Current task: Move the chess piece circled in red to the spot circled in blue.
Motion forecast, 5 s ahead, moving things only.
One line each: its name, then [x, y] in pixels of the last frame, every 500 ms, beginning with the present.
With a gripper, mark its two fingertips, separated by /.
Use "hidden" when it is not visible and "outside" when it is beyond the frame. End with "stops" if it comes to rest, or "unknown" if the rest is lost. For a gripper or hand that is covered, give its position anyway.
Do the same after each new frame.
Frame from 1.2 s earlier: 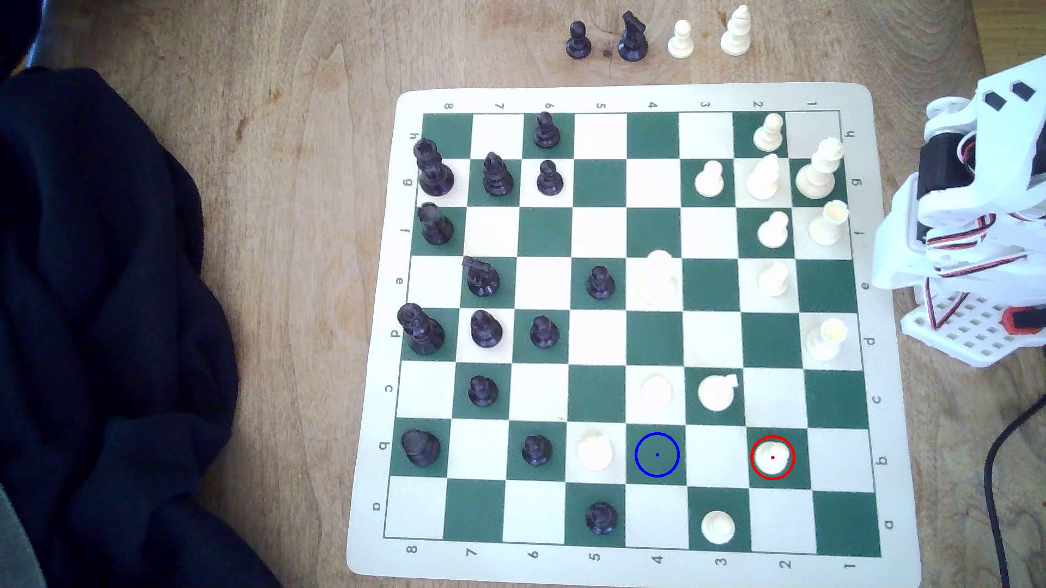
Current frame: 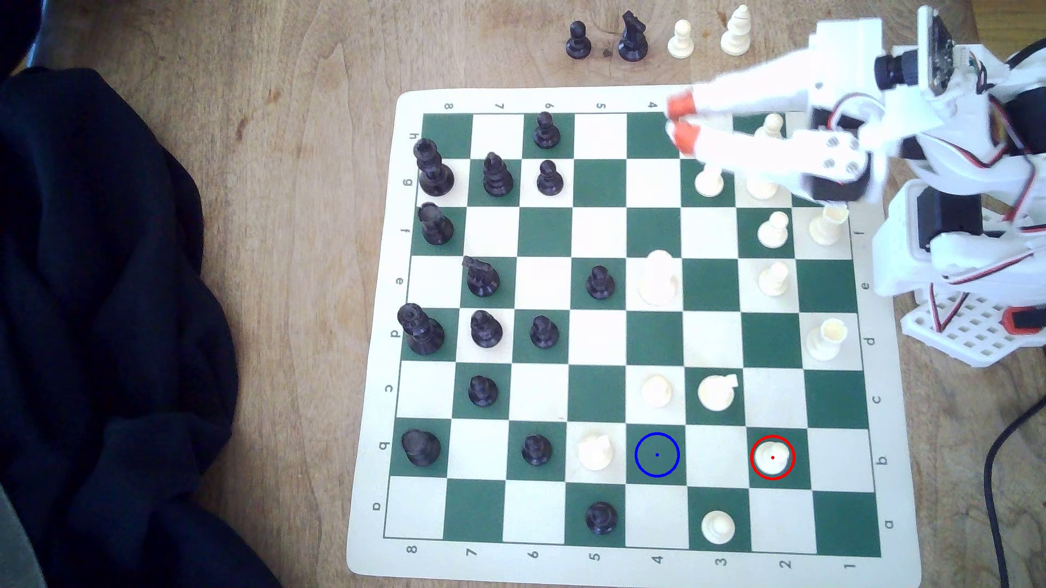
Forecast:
gripper: [677, 138]/[678, 139] [803, 353]/[821, 340] [812, 405]/[833, 384] [796, 450]/[813, 429] [780, 465]/[795, 446] [770, 476]/[784, 459] [775, 470]/[785, 458] [779, 462]/[787, 454] [700, 456]/[710, 450] [660, 467]/[670, 461] [655, 461]/[665, 456]

